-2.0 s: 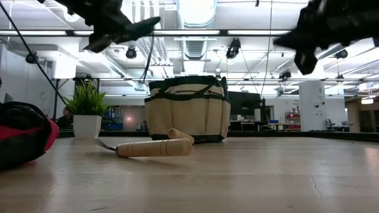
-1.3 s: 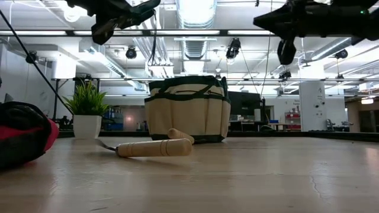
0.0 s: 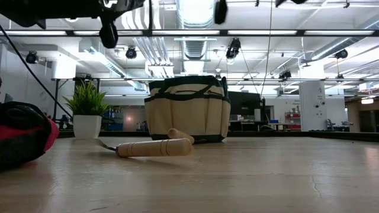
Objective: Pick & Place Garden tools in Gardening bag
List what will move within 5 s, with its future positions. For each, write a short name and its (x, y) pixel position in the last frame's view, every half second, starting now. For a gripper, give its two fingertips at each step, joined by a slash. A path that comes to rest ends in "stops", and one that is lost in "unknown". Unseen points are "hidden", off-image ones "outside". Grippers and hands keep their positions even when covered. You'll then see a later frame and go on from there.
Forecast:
dark green pruning shears: (142, 0) (142, 4) (142, 7) (142, 6) (145, 9) (151, 11) (152, 12) (152, 11) (152, 10) (149, 3) hidden
robot's left gripper: outside (138, 12)/(138, 9) (137, 12)/(138, 9) (136, 15)/(137, 12) (139, 13)/(139, 10) (145, 18)/(146, 15) (146, 18)/(147, 15) (147, 17)/(148, 13) (145, 16)/(146, 9) (131, 6)/outside (133, 9)/(133, 0)
robot's right gripper: outside outside outside/(147, 1) outside/(150, 8) outside/(154, 14) (150, 6)/(156, 20) (151, 9)/(155, 18) (152, 10)/(153, 14) (151, 9)/(152, 13) outside outside

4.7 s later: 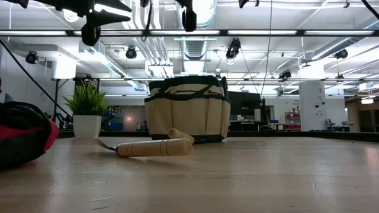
dark green pruning shears: (148, 0) hidden hidden hidden hidden hidden hidden (125, 23) (139, 42) (139, 61) (143, 62)
robot's left gripper: (128, 15)/(129, 8) (138, 9)/outside (146, 19)/(146, 5) (149, 20)/(149, 13) (147, 12)/(147, 11) outside outside outside outside (141, 10)/(141, 10) (146, 12)/(146, 12)

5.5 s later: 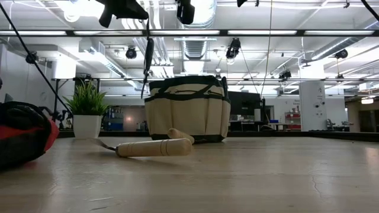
dark green pruning shears: (147, 63) (153, 61) (152, 61) (152, 61) (153, 65) (158, 64) (163, 62) (157, 64) (151, 65) stops
robot's left gripper: (145, 14)/(145, 14) (151, 13)/(151, 13) (151, 14)/(151, 13) (153, 8)/(153, 7) (158, 17)/(158, 16) (160, 12)/(160, 11) (168, 13)/(168, 12) (164, 5)/(164, 4) (144, 8)/(144, 7) (148, 15)/(148, 14) (149, 12)/(149, 11)

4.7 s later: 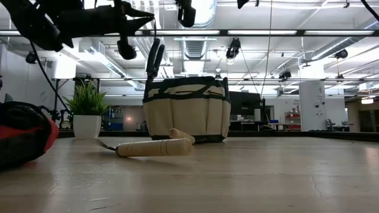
dark green pruning shears: (153, 67) (153, 67) (153, 67) (151, 72) (146, 84) (145, 86) (147, 92) stops
robot's left gripper: (150, 14)/(150, 13) (151, 14)/(151, 13) (153, 14)/(153, 13) (143, 21)/(143, 20) (126, 23)/(126, 22) (139, 24)/(139, 23) (151, 33)/(151, 32) (153, 43)/(154, 40) (151, 27)/(151, 12) (137, 11)/outside (127, 22)/(124, 2)
robot's right gripper: outside outside outside outside outside outside outside outside outside (175, 8)/(179, 32) (204, 40)/(209, 61)

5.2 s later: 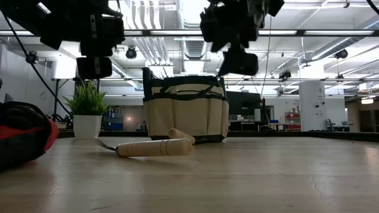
wooden-handled trowel: (145, 148) (145, 148) (145, 148) (145, 148) (145, 148) (145, 148) (142, 145) (135, 143) (118, 145) (138, 113) (152, 68)
robot's left gripper: (122, 35)/(120, 14) (138, 41)/(129, 23) (147, 79)/(137, 64) (76, 122)/(84, 115) (82, 117)/(99, 106) (77, 134)/(94, 124) (88, 136)/(104, 125) (105, 146)/(120, 133) (115, 155)/(117, 153) (144, 95)/(144, 95) (153, 48)/(153, 48)
robot's right gripper: (214, 52)/(219, 73) (249, 91)/(256, 108) (288, 110)/(291, 129) (282, 99)/(281, 122) (279, 99)/(277, 122) (263, 83)/(261, 108) (257, 86)/(256, 109) (251, 86)/(251, 108) (249, 85)/(250, 108) (224, 61)/(228, 88) (173, 3)/(178, 32)

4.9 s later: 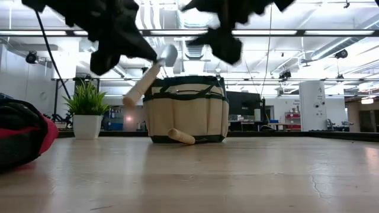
wooden-handled trowel: (151, 76) (155, 37) (159, 28) (159, 30) (175, 53) (184, 59) (186, 53) (183, 36) (185, 53) (185, 56) (185, 78)
robot's left gripper: (152, 54)/(152, 54) (152, 21)/(152, 21) (154, 12)/(154, 12) (156, 15)/(156, 14) (151, 23)/(151, 21) (147, 25)/(147, 23) (147, 25)/(147, 23) (146, 27)/(146, 24) (146, 28)/(146, 26) (144, 30)/(144, 28) (143, 31)/(144, 29)
robot's right gripper: (185, 16)/(189, 46) outside/(176, 15) outside/(167, 8) (165, 4)/(165, 4) (178, 26)/(178, 26) (185, 34)/(185, 34) (188, 25)/(188, 25) (186, 12)/(186, 12) (183, 35)/(183, 35) (184, 30)/(184, 30) (180, 49)/(180, 49)

